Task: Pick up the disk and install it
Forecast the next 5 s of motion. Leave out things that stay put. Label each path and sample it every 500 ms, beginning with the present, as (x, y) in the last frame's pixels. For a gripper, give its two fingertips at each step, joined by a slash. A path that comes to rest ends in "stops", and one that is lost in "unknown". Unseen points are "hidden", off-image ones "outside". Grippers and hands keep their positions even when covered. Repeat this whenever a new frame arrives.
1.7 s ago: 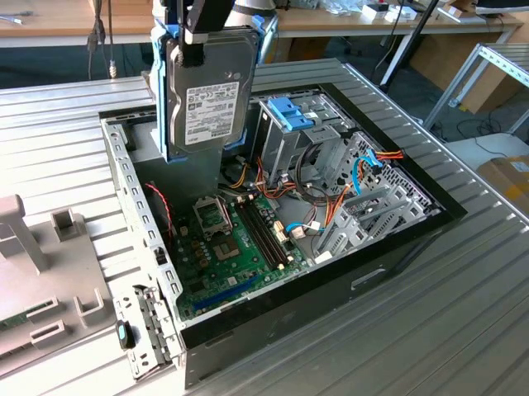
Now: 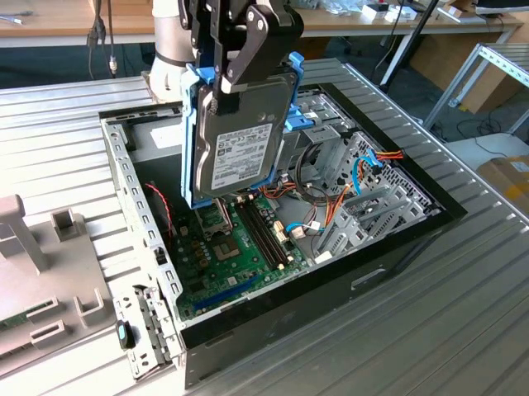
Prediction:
hard disk in blue caddy: (238, 133) (239, 133) (242, 132) (251, 131) (258, 130) (259, 130) (264, 129) (271, 128) (273, 130) (275, 132) (278, 134)
gripper: (214, 93)/(229, 111) (214, 93)/(229, 111) (230, 91)/(245, 108) (236, 90)/(251, 107) (237, 90)/(252, 107) (237, 90)/(252, 107) (248, 89)/(263, 105) (249, 88)/(265, 105) stops

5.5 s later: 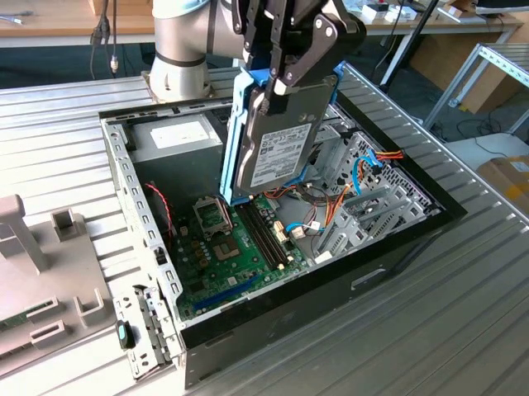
hard disk in blue caddy: (280, 135) (282, 135) (284, 135) (286, 135) (288, 135) (291, 139) (294, 142) (296, 145) (299, 146) (303, 145) (314, 143)
gripper: (260, 94)/(275, 111) (263, 93)/(278, 110) (268, 93)/(284, 109) (268, 93)/(284, 109) (268, 93)/(284, 109) (270, 95)/(286, 111) (276, 101)/(292, 118) (279, 105)/(296, 122) (279, 105)/(296, 123) (288, 104)/(305, 121) (301, 101)/(318, 118)

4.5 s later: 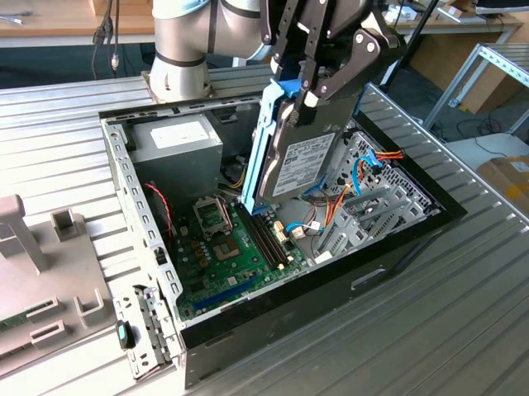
hard disk in blue caddy: (303, 145) (314, 143) (322, 143) (327, 146) (332, 149) (337, 151) (348, 150) (356, 148) (360, 147) stops
gripper: (288, 104)/(305, 121) (301, 101)/(318, 118) (306, 101)/(323, 117) (310, 105)/(328, 122) (319, 112)/(337, 130) (322, 112)/(340, 130) (340, 109)/(358, 126) (350, 107)/(368, 123) stops

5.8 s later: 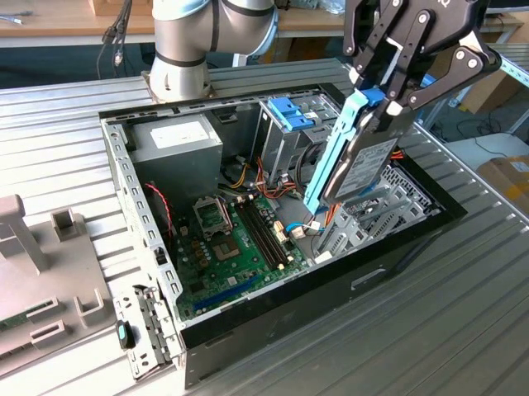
hard disk in blue caddy: (365, 150) (371, 149) (373, 148) (374, 149) (375, 150) (378, 150) (390, 145) (397, 145) (400, 146) (403, 148) (400, 155)
gripper: (359, 110)/(378, 126) (366, 108)/(385, 125) (367, 108)/(386, 124) (367, 108)/(386, 124) (368, 108)/(387, 125) (375, 109)/(394, 125) (391, 105)/(410, 121) (413, 101)/(431, 116) (413, 105)/(432, 120) (411, 111)/(429, 125) (407, 119)/(425, 133)

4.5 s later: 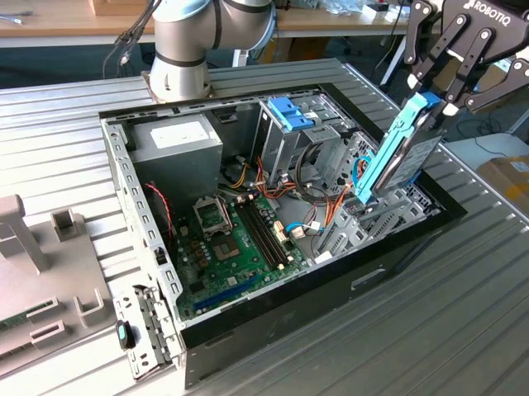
hard disk in blue caddy: (403, 148) (400, 155) (397, 158) (395, 162) (393, 165) (388, 173) (382, 186) (379, 190) (376, 195) (374, 199) (371, 204)
gripper: (411, 111)/(429, 125) (407, 119)/(425, 133) (403, 125)/(420, 140) (403, 125)/(420, 140) (401, 129)/(417, 144) (391, 154)/(405, 169) (390, 156)/(404, 171) (387, 161)/(401, 176) (382, 168)/(396, 182) (379, 173)/(392, 187) (376, 177)/(390, 191)

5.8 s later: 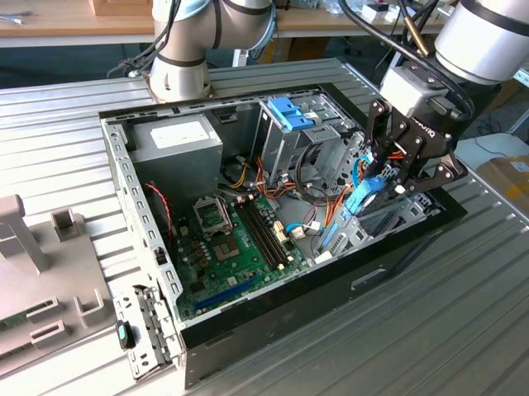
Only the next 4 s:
hard disk in blue caddy: (367, 211) (365, 215) (362, 219) (360, 224) stops
gripper: (374, 180)/(388, 195) (373, 178)/(389, 196) (373, 178)/(389, 196) (375, 177)/(391, 195) (382, 172)/(399, 190) (380, 170)/(396, 187) stops

